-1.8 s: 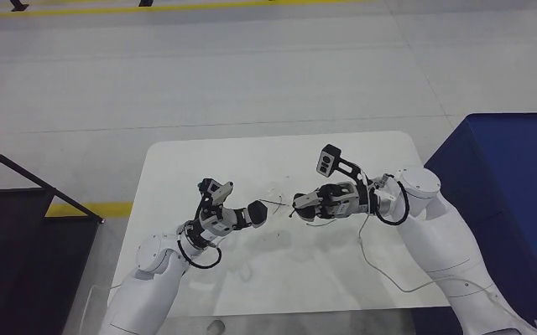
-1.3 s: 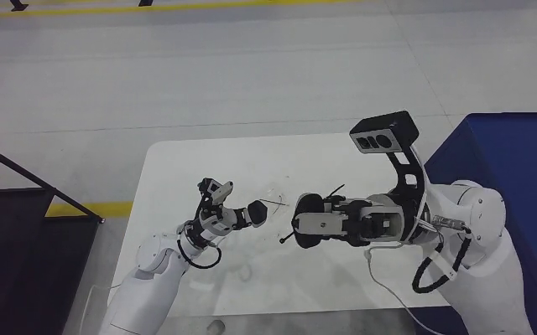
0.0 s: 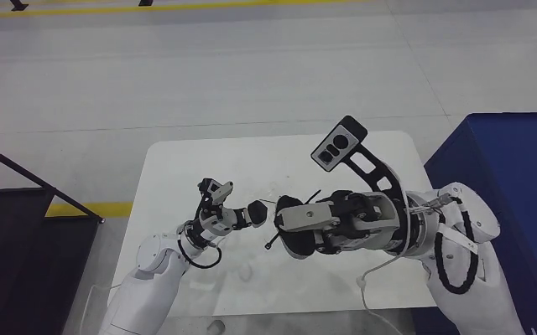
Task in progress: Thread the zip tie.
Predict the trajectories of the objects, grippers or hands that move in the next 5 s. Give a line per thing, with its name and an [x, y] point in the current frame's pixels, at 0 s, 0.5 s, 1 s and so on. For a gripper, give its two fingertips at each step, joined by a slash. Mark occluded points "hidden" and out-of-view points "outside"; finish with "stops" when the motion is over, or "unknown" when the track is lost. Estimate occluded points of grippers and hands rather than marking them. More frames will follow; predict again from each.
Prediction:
black zip tie: [294, 218] [321, 222] [304, 255] [306, 198] [370, 146] [395, 125] stops
robot's left gripper: [268, 209]/[228, 182] [268, 209]/[228, 182] [268, 209]/[228, 182] [268, 209]/[228, 182] [268, 209]/[228, 182] [296, 203]/[287, 177] [271, 185]/[303, 160] [278, 199]/[306, 158] [273, 205]/[295, 167] [287, 200]/[296, 183] [273, 204]/[280, 190]
robot's right gripper: [277, 223]/[277, 223] [287, 212]/[286, 211] [294, 267]/[293, 265] [270, 229]/[270, 229] [370, 122]/[370, 122] [388, 119]/[387, 119] stops

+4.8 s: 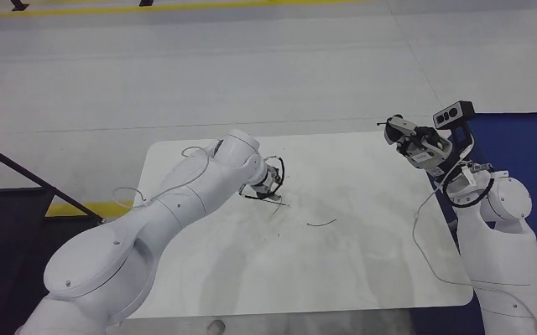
black zip tie: [274, 203] [274, 203] [274, 203] [274, 203] [274, 203] [274, 203] [274, 203] [275, 202] [277, 198] [277, 193] [276, 186]
robot's left gripper: [274, 196]/[282, 182] [271, 207]/[277, 192] [278, 196]/[280, 192] [275, 194]/[275, 194] [274, 198]/[274, 198] [272, 205]/[277, 193] [271, 204]/[274, 197] [272, 201]/[272, 201] [278, 195]/[278, 195] [277, 192]/[277, 191] [278, 189]/[278, 189]

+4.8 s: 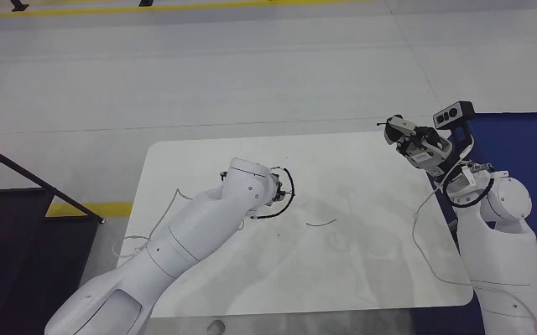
black zip tie: [395, 125] [395, 125] [395, 125] [395, 125] [395, 125] [384, 137] [371, 152] [363, 159] [353, 169] [342, 179] [337, 183]
black zip tie: [276, 191] [275, 177] [274, 169] [279, 168] [293, 166] [300, 170] [305, 174] [306, 177] [307, 181] [307, 186] [310, 188]
thin black zip tie: hidden hidden hidden [289, 195] [298, 194] [300, 194] [300, 194] [300, 194] [300, 194] [300, 194] hidden
robot's left gripper: [278, 189]/[278, 189] [274, 177]/[274, 177] [266, 169]/[266, 168] [279, 166]/[279, 166] [295, 166]/[295, 165] [301, 164]/[300, 163] [311, 171]/[310, 171] [311, 171]/[310, 171] [310, 181]/[310, 180] [312, 188]/[311, 187] [316, 192]/[316, 191]
robot's right gripper: [388, 119]/[387, 119] [388, 119]/[387, 119] [388, 119]/[387, 119] [388, 119]/[387, 119] [388, 119]/[387, 119] [385, 120]/[384, 120] [356, 151]/[356, 152] [356, 151]/[356, 151] [331, 177]/[331, 178] [326, 184]/[326, 184] [322, 186]/[322, 186]

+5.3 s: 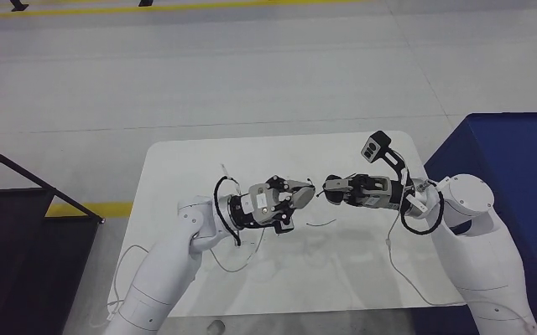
black zip tie: [336, 183] [336, 183] [336, 183] [336, 183] [334, 183] [335, 179] [337, 175] [341, 169] [341, 167] stops
black zip tie: [313, 187] [315, 191] [315, 190] [315, 191] [312, 189] [312, 182] [312, 175] [319, 163] [319, 159] [319, 157] [320, 154]
robot's left gripper: [316, 187]/[316, 186] [317, 190]/[317, 190] [317, 191]/[317, 190] [318, 190]/[318, 189] [314, 188]/[314, 187] [317, 192]/[317, 191] [317, 208]/[308, 172] [302, 223]/[286, 160] [273, 172]/[268, 141] [302, 191]/[297, 177] [303, 195]/[303, 183]
robot's right gripper: [322, 186]/[322, 186] [322, 186]/[322, 186] [322, 186]/[322, 186] [322, 186]/[322, 186] [321, 185]/[321, 186] [320, 184]/[320, 184] [322, 179]/[322, 180] [329, 168]/[329, 168] [329, 165]/[328, 165] [330, 163]/[330, 163] [329, 160]/[329, 160]

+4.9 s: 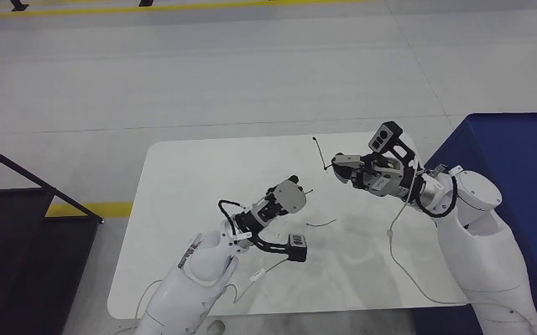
black zip tie: [342, 163] [338, 164] [336, 169] [336, 169] [335, 168] [333, 165] [330, 164] [325, 165] [323, 168] stops
black zip tie: [321, 154] [317, 155] [316, 158] [316, 158] [316, 156] [314, 152] [311, 151] [306, 150] stops
robot's left gripper: [302, 191]/[296, 178] [292, 191]/[299, 180] [263, 156]/[266, 154] [282, 172]/[219, 141] [281, 169]/[245, 157] [277, 169]/[268, 179] [292, 173]/[261, 174] [301, 173]/[262, 165] [301, 175]/[270, 168] [307, 176]/[281, 170] [306, 174]/[282, 170]
robot's right gripper: [331, 160]/[331, 160] [328, 161]/[328, 161] [326, 165]/[325, 166] [326, 165]/[325, 166] [326, 163]/[326, 164] [324, 160]/[323, 160] [322, 158]/[321, 158] [315, 160]/[314, 161] [312, 162]/[312, 162] stops

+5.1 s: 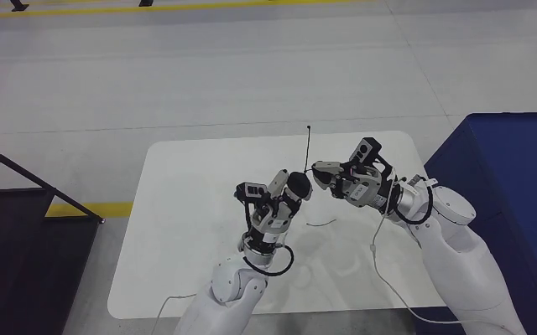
black zip tie: [322, 169] [324, 170] [324, 172] [328, 171] [329, 167] [332, 171] [325, 172] [316, 173] [323, 181] [324, 178] [323, 176]
black zip tie: [307, 152] [313, 152] [314, 153] [320, 154] [317, 173] [320, 183] [315, 172] [308, 157] [320, 169] [323, 173] [327, 173]
robot's left gripper: [306, 174]/[283, 170] [306, 172]/[291, 169] [306, 172]/[301, 171] [309, 174]/[308, 174] [322, 184]/[321, 184] [326, 192]/[326, 192] [301, 175]/[300, 175] [300, 177]/[300, 177] [308, 185]/[308, 185] [315, 190]/[315, 190] [312, 185]/[311, 185]
robot's right gripper: [312, 165]/[311, 165] [313, 166]/[313, 166] [313, 168]/[313, 168] [320, 165]/[319, 166] [329, 158]/[329, 159] [335, 154]/[335, 155] [320, 167]/[319, 168] [336, 146]/[312, 187] [339, 147]/[312, 191] [322, 169]/[321, 170] [324, 172]/[320, 179]

